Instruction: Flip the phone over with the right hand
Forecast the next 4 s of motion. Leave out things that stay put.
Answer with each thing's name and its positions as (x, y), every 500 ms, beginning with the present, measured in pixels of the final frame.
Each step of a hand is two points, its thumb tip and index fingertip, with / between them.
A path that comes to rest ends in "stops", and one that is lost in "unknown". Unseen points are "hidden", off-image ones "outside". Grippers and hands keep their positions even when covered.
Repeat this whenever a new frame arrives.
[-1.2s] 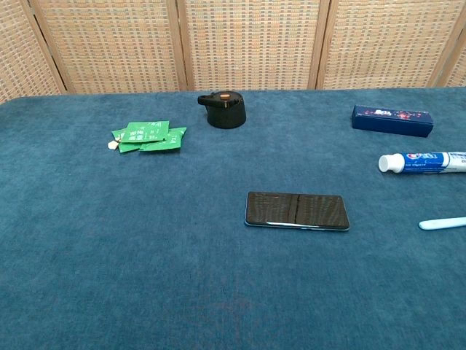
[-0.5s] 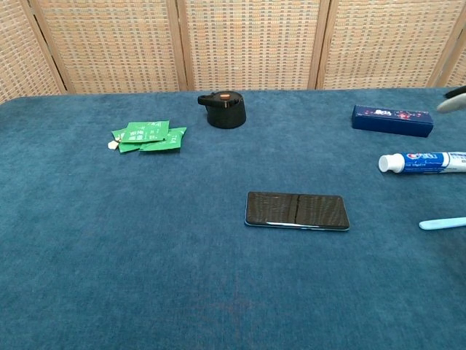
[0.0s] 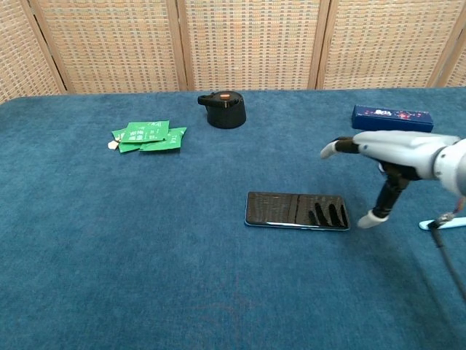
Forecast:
light blue smartphone: (297, 211) (297, 211) (297, 211) (298, 213) (278, 209) (250, 198) (280, 184) (335, 198) (334, 200)
five-fingered robot hand: (360, 225)/(322, 155) (301, 233)/(276, 169) (288, 233)/(269, 182) (285, 235)/(269, 193) (267, 230)/(252, 186) (244, 215)/(228, 165) (292, 186)/(290, 129) (384, 172)/(376, 130) outside

